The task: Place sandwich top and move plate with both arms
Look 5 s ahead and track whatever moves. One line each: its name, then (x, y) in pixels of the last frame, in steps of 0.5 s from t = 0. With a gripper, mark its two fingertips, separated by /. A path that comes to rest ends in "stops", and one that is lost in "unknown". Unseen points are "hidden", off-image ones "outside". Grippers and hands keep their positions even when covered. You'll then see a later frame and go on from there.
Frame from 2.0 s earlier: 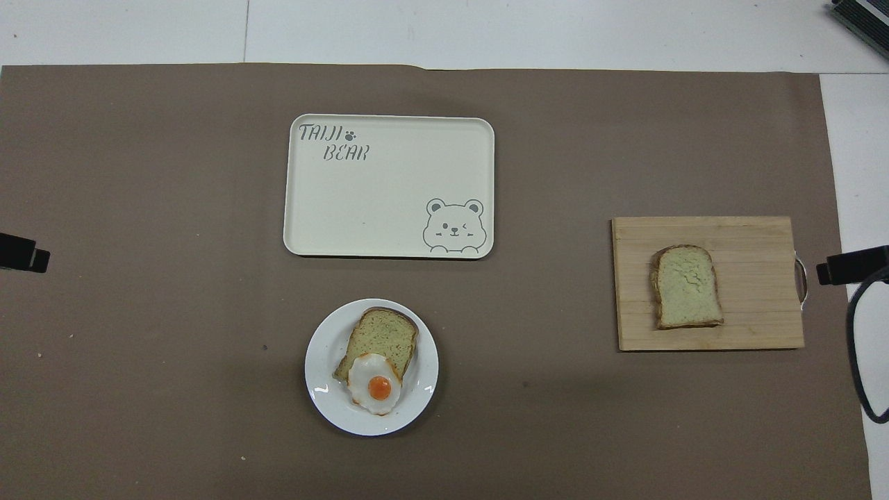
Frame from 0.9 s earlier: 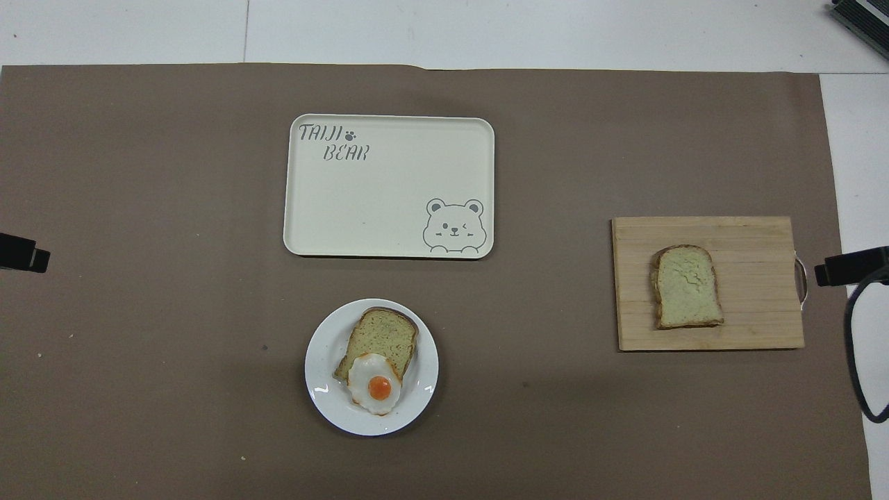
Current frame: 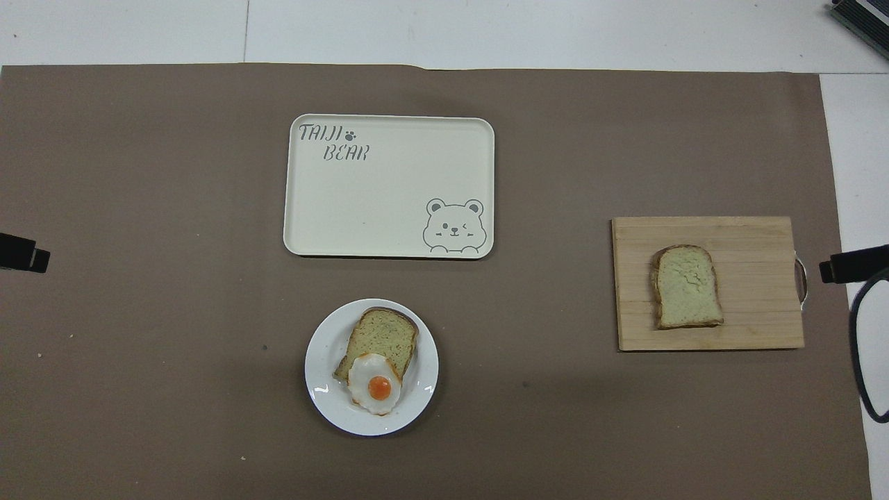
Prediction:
robot's right gripper: outside/(829, 272) outside/(816, 258) (863, 245)/(787, 251) (830, 253)/(762, 257) (811, 261)/(751, 264) (771, 265)/(720, 265) (745, 273)/(699, 270) (736, 284)/(693, 279) (719, 285)/(693, 282) (709, 284)/(701, 282) (707, 283)/(703, 283)

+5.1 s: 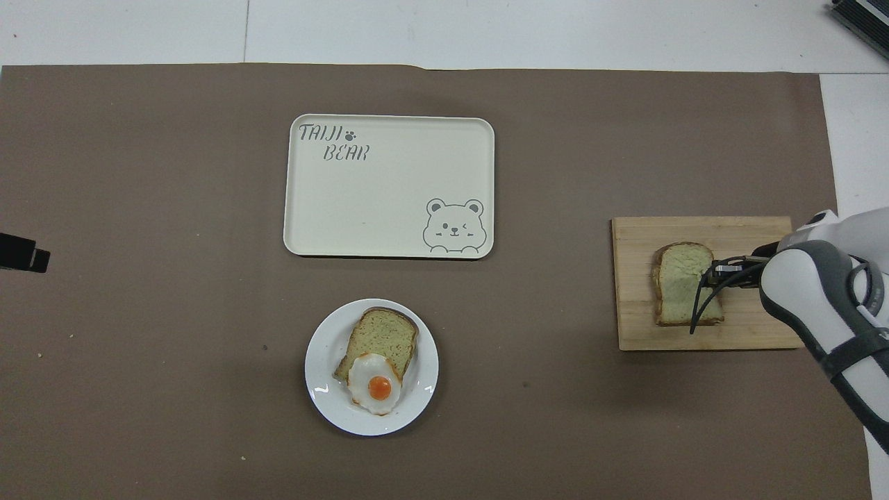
plain bread slice: (688, 285) (696, 275) (711, 274) (755, 290) (761, 300) (652, 294) (540, 313) (451, 330) (369, 348) (359, 358) (364, 361)
robot's right gripper: (709, 281)/(704, 280) (721, 272)/(716, 271) (744, 270)/(739, 270) (789, 283)/(784, 283) (789, 294)/(783, 293) (685, 290)/(679, 289) (568, 310)/(562, 309) (463, 334)/(457, 334) (388, 346)/(382, 346) (382, 354)/(376, 355) (390, 355)/(384, 356)

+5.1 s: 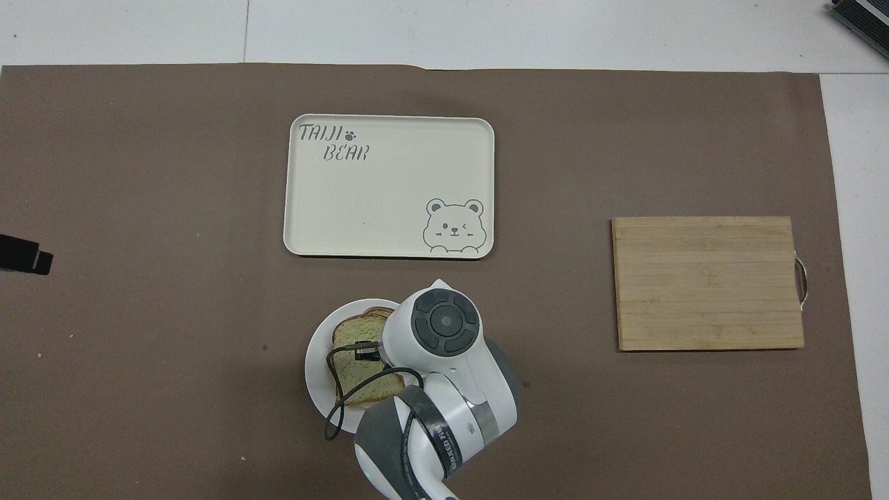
robot's left gripper: (35, 265)/outside (36, 266)/outside (41, 266)/outside (67, 274)/outside (182, 287)/(139, 285) (245, 316)/(222, 314) (274, 341)/(260, 338) (297, 355)/(290, 350) (317, 358)/(313, 355) (320, 359)/(319, 359) (313, 351)/(313, 351)
robot's right gripper: (391, 354)/(385, 355) (398, 354)/(382, 354) (415, 343)/(363, 342) (485, 307)/(427, 301) (558, 284)/(496, 276) (654, 273)/(590, 265) (741, 278)/(675, 272) (776, 279)/(708, 273) (791, 274)/(723, 274) (838, 270)/(770, 268) outside/(819, 242)

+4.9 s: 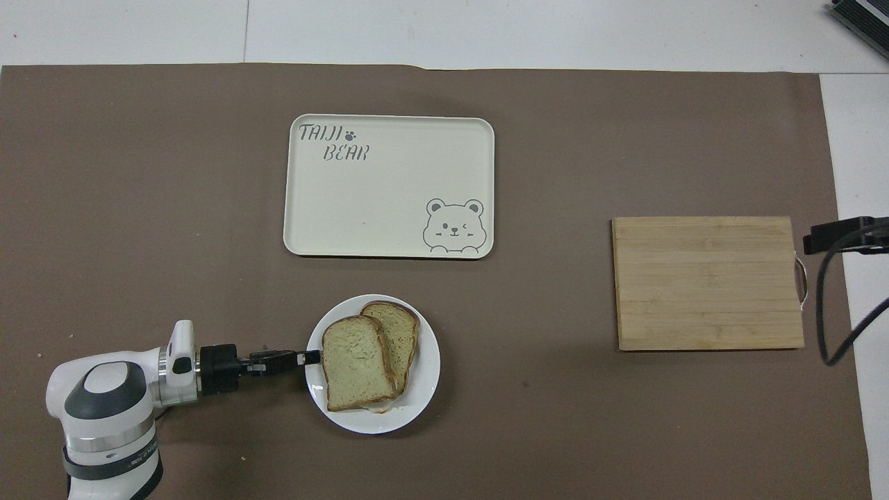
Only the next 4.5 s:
plain bread slice: (357, 364) (339, 308) (331, 232) (353, 173) (379, 178) (375, 186) stops
round white plate: (372, 364) (355, 306) (346, 232) (366, 175) (391, 181) stops
darker bread slice: (379, 343) (363, 285) (356, 210) (374, 155) (398, 164) stops
fried egg: (372, 381) (357, 324) (349, 249) (368, 192) (392, 198) stops
robot's left gripper: (316, 354)/(315, 354) (296, 311)/(296, 311) (282, 225)/(281, 226) (312, 166)/(312, 167) (338, 176)/(337, 176) (334, 180)/(317, 185) (279, 159)/(239, 151) (161, 177)/(100, 157) (40, 198)/outside (33, 242)/outside
robot's right gripper: outside/(811, 244) outside/(850, 241) outside/(840, 251) outside/(827, 269) stops

